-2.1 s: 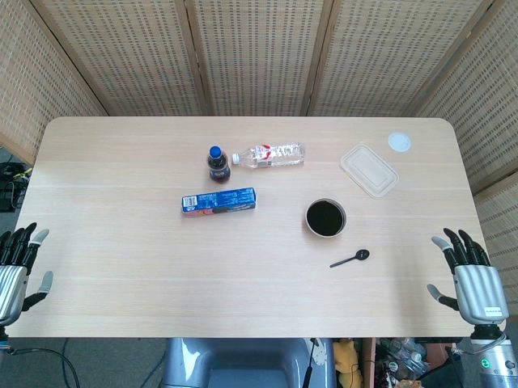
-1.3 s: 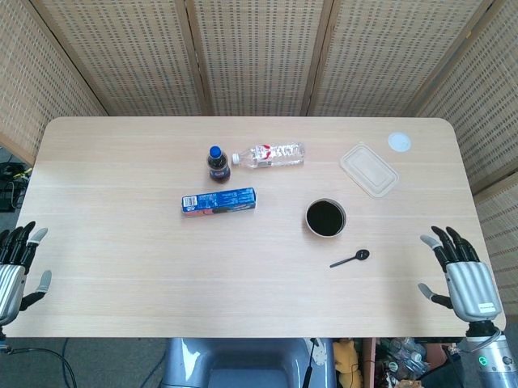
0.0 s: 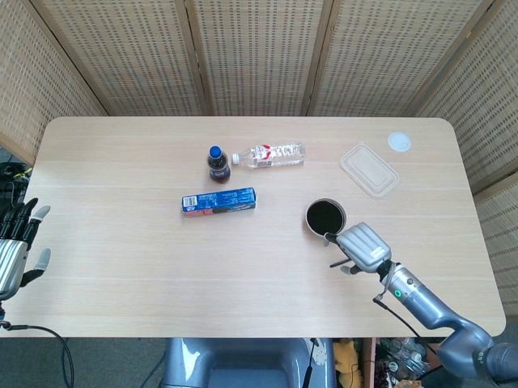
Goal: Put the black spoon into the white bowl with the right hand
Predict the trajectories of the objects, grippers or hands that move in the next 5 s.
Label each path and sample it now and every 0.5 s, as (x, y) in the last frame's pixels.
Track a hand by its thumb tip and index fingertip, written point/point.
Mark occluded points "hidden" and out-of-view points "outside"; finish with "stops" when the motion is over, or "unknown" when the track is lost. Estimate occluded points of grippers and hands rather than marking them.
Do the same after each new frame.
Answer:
black spoon: (350, 259) (350, 259) (350, 259) (350, 259) (350, 259) (350, 259) (350, 259) (350, 259) (347, 254) (347, 250) (346, 247)
right robot hand: (341, 268)/(325, 246) (341, 267)/(332, 250) (337, 265)/(331, 254) (334, 265)/(329, 259) (333, 265)/(327, 261) (333, 265)/(327, 262) (333, 265)/(328, 262) (333, 265)/(330, 262) (334, 263)/(331, 262) (338, 262)/(333, 261) (336, 258)/(331, 257)

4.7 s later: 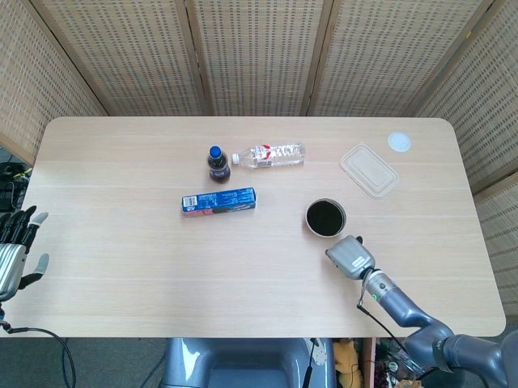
black spoon: (349, 250) (344, 246) (334, 240) (312, 227) (307, 219) (317, 218) (313, 218) (318, 216) (317, 216) (318, 212) (324, 216)
left robot hand: (47, 255)/(48, 213) (48, 255)/(50, 214) (49, 256)/(51, 215) (45, 258)/(46, 217) (41, 261)/(41, 219) stops
right robot hand: (339, 261)/(334, 260) (333, 256)/(329, 255) (322, 251)/(318, 249) (298, 235)/(295, 233) (293, 224)/(290, 222) (304, 221)/(301, 219) (300, 221)/(297, 219) (304, 217)/(302, 215) (303, 217)/(301, 215) (305, 210)/(303, 209) (312, 215)/(309, 213)

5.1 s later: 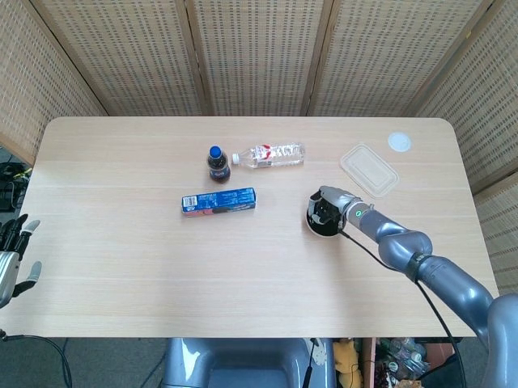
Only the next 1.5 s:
left robot hand: (40, 262)/(40, 221) (34, 265)/(33, 223) (34, 264)/(33, 223) (30, 262)/(27, 221)
right robot hand: (313, 217)/(310, 214) (306, 218)/(303, 216) (308, 223)/(302, 208) (319, 210)/(315, 187)

